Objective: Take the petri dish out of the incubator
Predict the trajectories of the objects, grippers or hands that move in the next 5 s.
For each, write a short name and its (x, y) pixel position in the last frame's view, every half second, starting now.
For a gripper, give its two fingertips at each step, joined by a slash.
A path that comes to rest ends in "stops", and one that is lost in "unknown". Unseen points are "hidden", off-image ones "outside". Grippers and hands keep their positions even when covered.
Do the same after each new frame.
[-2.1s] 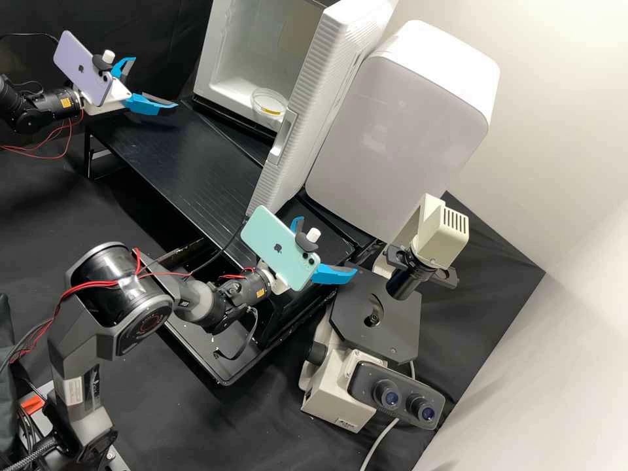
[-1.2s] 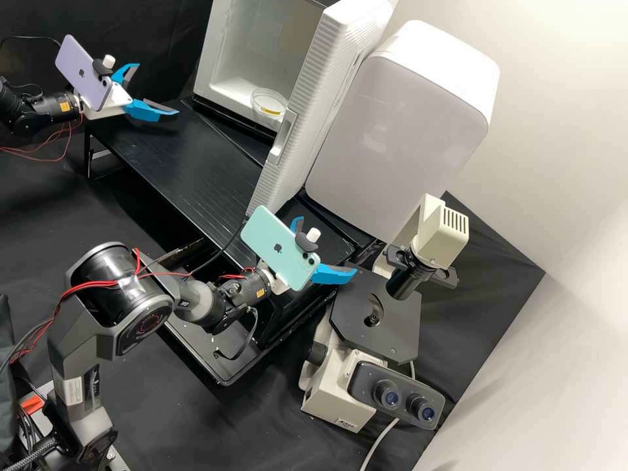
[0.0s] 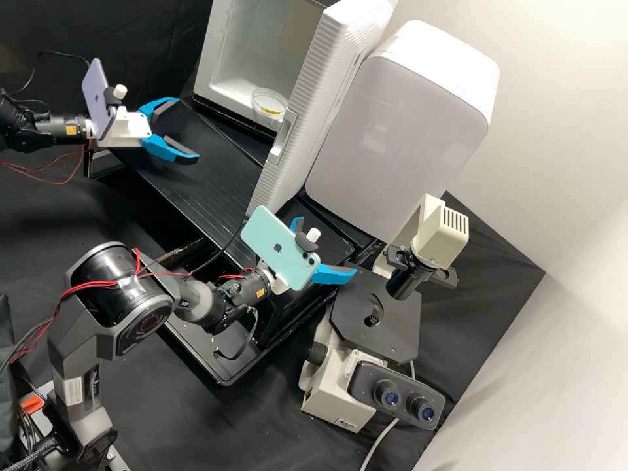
robot's left gripper: (190, 157)/(167, 104) (218, 149)/(195, 96) (241, 144)/(218, 90) (256, 144)/(231, 94) (268, 131)/(236, 89) (270, 125)/(233, 86) (273, 124)/(236, 86) (275, 126)/(238, 87) (276, 123)/(238, 83) stops

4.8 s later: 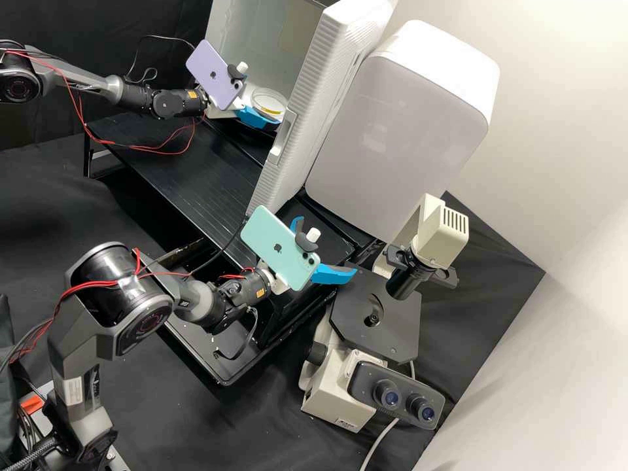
robot's left gripper: (276, 125)/(237, 81) (280, 124)/(239, 82) (275, 113)/(258, 95) (277, 115)/(260, 97) stops

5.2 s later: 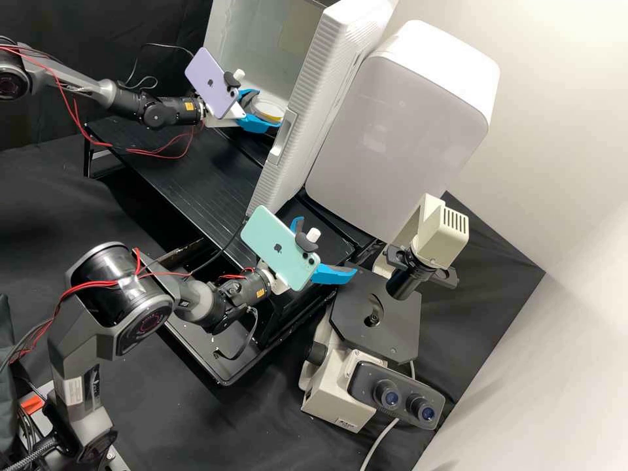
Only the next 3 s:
clear petri dish with yellow label: (269, 112) (257, 115) (226, 125) (199, 148) (190, 158) (190, 161) (190, 164)
robot's left gripper: (275, 122)/(259, 102) (263, 130)/(250, 109) (227, 135)/(217, 112) (196, 161)/(190, 140) (187, 170)/(182, 148) (188, 177)/(183, 156) (185, 191)/(174, 144)

